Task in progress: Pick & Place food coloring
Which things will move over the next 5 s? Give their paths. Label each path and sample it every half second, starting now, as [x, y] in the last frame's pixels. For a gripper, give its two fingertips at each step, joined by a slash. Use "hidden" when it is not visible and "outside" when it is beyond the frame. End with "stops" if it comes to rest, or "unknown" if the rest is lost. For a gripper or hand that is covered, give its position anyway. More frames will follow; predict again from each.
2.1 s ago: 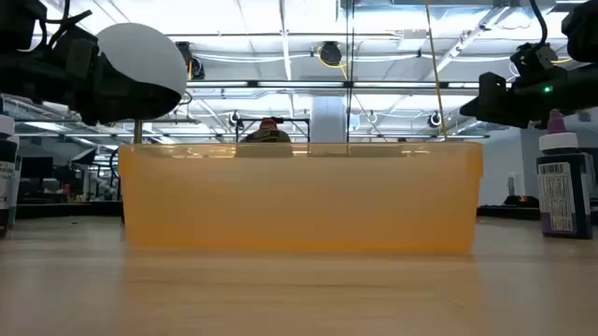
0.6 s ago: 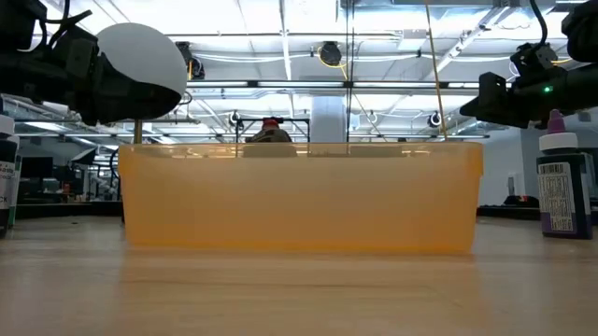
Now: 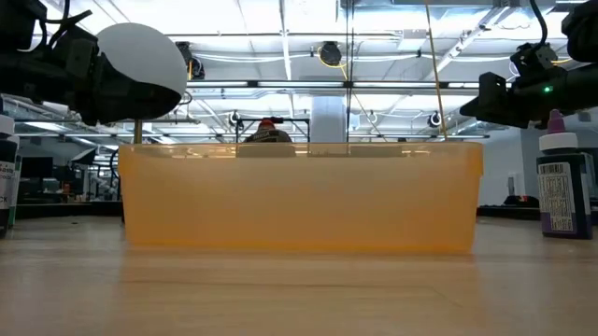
robot's right gripper: [463, 116]/[479, 118] [463, 116]/[479, 118] [463, 116]/[479, 118] [463, 116]/[479, 118] [463, 116]/[479, 118] [453, 111]/[464, 130] [450, 118]/[462, 134] [455, 138]/[472, 150] [438, 86]/[453, 97] [441, 128]/[455, 129] [460, 165]/[472, 164]

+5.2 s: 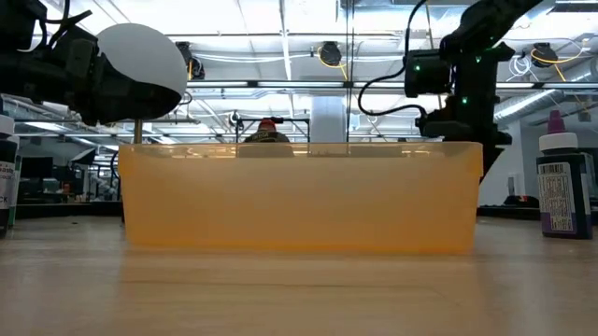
black food coloring bottle: hidden hidden hidden hidden hidden hidden hidden [368, 100] [351, 114] hidden hidden
robot's right gripper: [457, 179]/[470, 178] [459, 189]/[472, 188] [457, 191]/[469, 189] [455, 194]/[467, 192] [458, 193]/[465, 192] [456, 192]/[458, 192] [415, 131]/[417, 132] [359, 74]/[360, 76] [355, 142]/[355, 142] [367, 191]/[367, 190] [364, 189]/[366, 189]

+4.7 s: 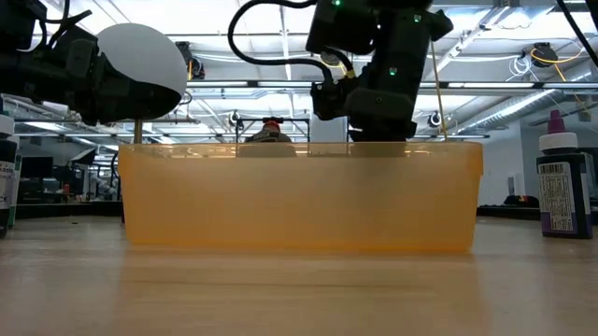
robot's right gripper: [366, 196]/[367, 196] [360, 171]/[362, 173] [418, 118]/[423, 122] [442, 134]/[449, 132] [457, 177]/[463, 176] [456, 189]/[463, 188] [453, 194]/[460, 193] [452, 194]/[459, 193] [450, 194]/[453, 194] [445, 170]/[446, 170] [396, 82]/[396, 85]

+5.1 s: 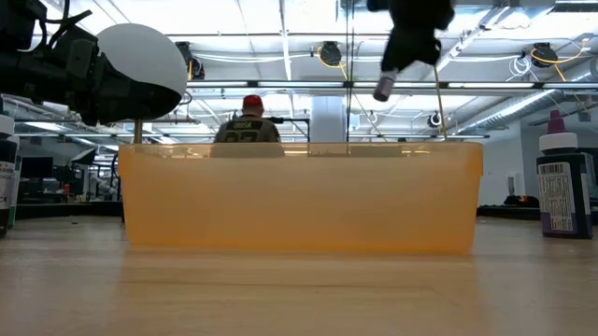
robot's right gripper: [381, 71]/[382, 73] [313, 114]/[314, 116] [322, 186]/[323, 186] [322, 195]/[323, 195] [362, 134]/[364, 138] [418, 129]/[421, 127] [431, 182]/[436, 181] [430, 192]/[435, 192] [430, 192]/[435, 192] [434, 192]/[435, 192] [393, 128]/[394, 128]

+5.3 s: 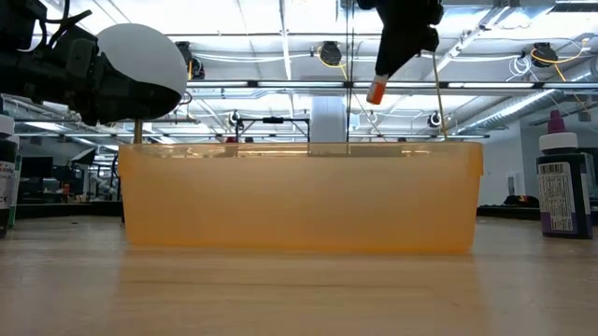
orange food coloring bottle: [378, 86] [381, 120] hidden hidden hidden hidden hidden hidden hidden hidden hidden
robot's right gripper: [380, 76]/[381, 77] [385, 108]/[385, 109] [383, 172]/[382, 172] [378, 195]/[377, 193] [372, 111]/[374, 116] [376, 96]/[380, 96] [386, 156]/[391, 156] [382, 177]/[386, 178] [384, 197]/[388, 196] stops

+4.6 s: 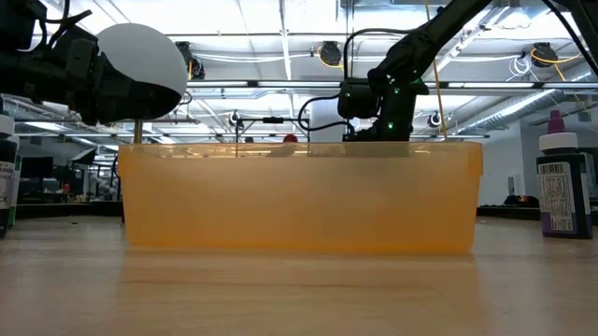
robot's right gripper: [381, 196]/[385, 195] [386, 196]/[386, 195] [362, 128]/[362, 128] [385, 102]/[385, 103] [398, 157]/[398, 158] [400, 193]/[400, 193] [405, 176]/[407, 185] [370, 130]/[375, 136] [372, 159]/[378, 160] [378, 188]/[383, 187] [376, 194]/[380, 192]

